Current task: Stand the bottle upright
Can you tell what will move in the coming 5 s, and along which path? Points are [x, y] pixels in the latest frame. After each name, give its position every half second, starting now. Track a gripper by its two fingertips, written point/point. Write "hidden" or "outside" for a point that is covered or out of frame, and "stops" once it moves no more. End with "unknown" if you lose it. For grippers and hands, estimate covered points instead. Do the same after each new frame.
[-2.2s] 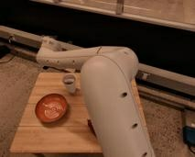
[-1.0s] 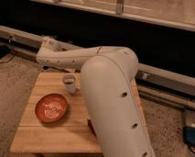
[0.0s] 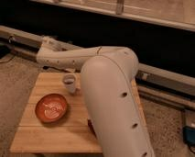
robot's right gripper: [73, 73]/[56, 65] [76, 71]/[59, 63] [89, 74]/[72, 65] [93, 84]/[76, 74] [93, 96]/[76, 84] [99, 94]/[83, 82] [99, 94]/[83, 82] [105, 98]/[86, 89] [111, 104]/[91, 98] [111, 113]/[90, 108] [111, 117]/[91, 113]

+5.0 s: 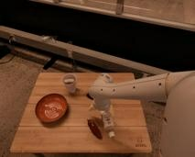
clear plastic bottle with white cap: [107, 119] [107, 119] [107, 119] [107, 119] [107, 119] [108, 119] [108, 119] [108, 119] [107, 120] [107, 120] [108, 115]
robot's right gripper: [111, 117]/[91, 113] [114, 116]/[94, 112] [115, 117]/[95, 114] [115, 118]/[94, 114] [114, 121]/[93, 119] [114, 124]/[93, 123] [114, 122]/[94, 123] [114, 120]/[94, 124] [114, 121]/[96, 125] [109, 124]/[101, 125] [107, 119]/[106, 120]

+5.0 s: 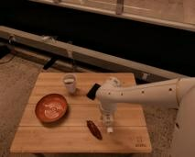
clear plastic bottle with white cap: [108, 115] [110, 109] [112, 103] [114, 102] [117, 101] [118, 101] [119, 101] [121, 99] [124, 95] [126, 92] [127, 90]
robot's right gripper: [107, 119]/[106, 120] [110, 108]/[109, 108] [111, 105]/[109, 105] [112, 104]/[111, 104] [115, 105]/[114, 105] [117, 105]/[115, 104] [116, 105]/[115, 104] [118, 103]/[117, 103] [122, 100]/[121, 99] [123, 96]/[122, 95] [124, 94]/[123, 93]

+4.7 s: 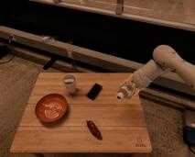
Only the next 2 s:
clear plastic bottle with white cap: [126, 91] [127, 90] [126, 89] [122, 88] [120, 88]
robot's right gripper: [124, 95]/[123, 94] [124, 94]/[123, 93] [123, 93]/[122, 91] [119, 92]/[118, 91] [115, 92]/[115, 91]

